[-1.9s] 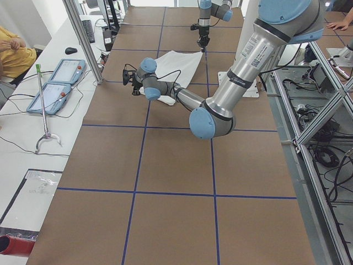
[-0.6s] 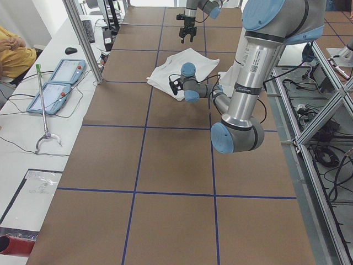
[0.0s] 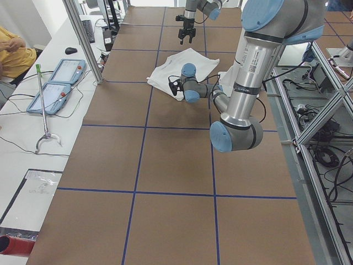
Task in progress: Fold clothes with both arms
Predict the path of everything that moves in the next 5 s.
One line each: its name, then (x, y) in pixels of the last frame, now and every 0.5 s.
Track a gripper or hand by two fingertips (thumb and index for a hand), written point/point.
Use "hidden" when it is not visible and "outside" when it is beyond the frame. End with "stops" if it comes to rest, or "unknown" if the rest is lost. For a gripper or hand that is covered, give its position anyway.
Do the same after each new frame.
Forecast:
white garment: (182, 72) (177, 75) (172, 78) (167, 81) (165, 82) stops
hand on the left: (14, 43)/(9, 50) (15, 41)/(10, 47) (15, 40)/(10, 44) (16, 39)/(10, 41) (16, 40)/(12, 46) (16, 41)/(12, 47) (16, 40)/(10, 45) (16, 40)/(10, 46) (16, 40)/(11, 46) stops
robot's left gripper: (184, 99)/(181, 91) (182, 98)/(180, 94) (172, 99)/(172, 99) (137, 93)/(137, 93) (129, 90)/(127, 84) (132, 91)/(130, 83) (133, 91)/(130, 83) (133, 91)/(130, 83) (133, 91)/(130, 83) (133, 90)/(131, 82) (139, 88)/(137, 80)
robot's right gripper: (181, 45)/(189, 44) (181, 45)/(189, 44) (181, 45)/(189, 44) (181, 46)/(189, 44) (179, 53)/(187, 52) (185, 67)/(193, 65) (190, 71)/(198, 68) (191, 71)/(199, 68) (192, 71)/(199, 68) (195, 71)/(195, 70) (196, 67)/(196, 67)

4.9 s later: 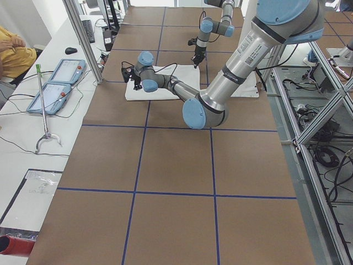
white garment: (164, 83) (166, 81) (167, 81) (167, 80) (169, 79) (174, 78) (179, 76) (172, 77) (164, 78) stops
hand on the left: (16, 40)/(14, 47) (16, 40)/(12, 46) (16, 40)/(11, 46) (15, 39)/(10, 45) (15, 39)/(9, 44) stops
robot's left gripper: (135, 89)/(132, 81) (164, 87)/(161, 79) (195, 91)/(191, 84) (207, 94)/(202, 89) (205, 91)/(204, 90) (211, 80)/(211, 80) (208, 71)/(208, 71) (172, 69)/(172, 69) (147, 78)/(147, 78) (124, 89)/(123, 81) (121, 105)/(123, 92)
robot's right gripper: (195, 68)/(195, 68) (196, 64)/(197, 64) (197, 62)/(197, 62) (198, 62)/(198, 62) (198, 63)/(199, 62) (208, 58)/(209, 58) (204, 47)/(204, 47) (176, 48)/(176, 48) (159, 56)/(159, 56) (141, 48)/(146, 45) (139, 35)/(145, 31)

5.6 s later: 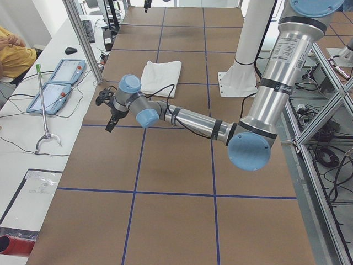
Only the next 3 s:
robot's left gripper: (109, 131)/(118, 119) (105, 154)/(118, 140) (115, 157)/(126, 142) (118, 157)/(129, 142) (121, 159)/(131, 143) (125, 158)/(135, 143) (132, 160)/(142, 145)
robot's right gripper: (146, 13)/(150, 9) (158, 7)/(159, 3) (164, 9)/(164, 5) (165, 12)/(164, 8) (166, 13)/(165, 8) stops

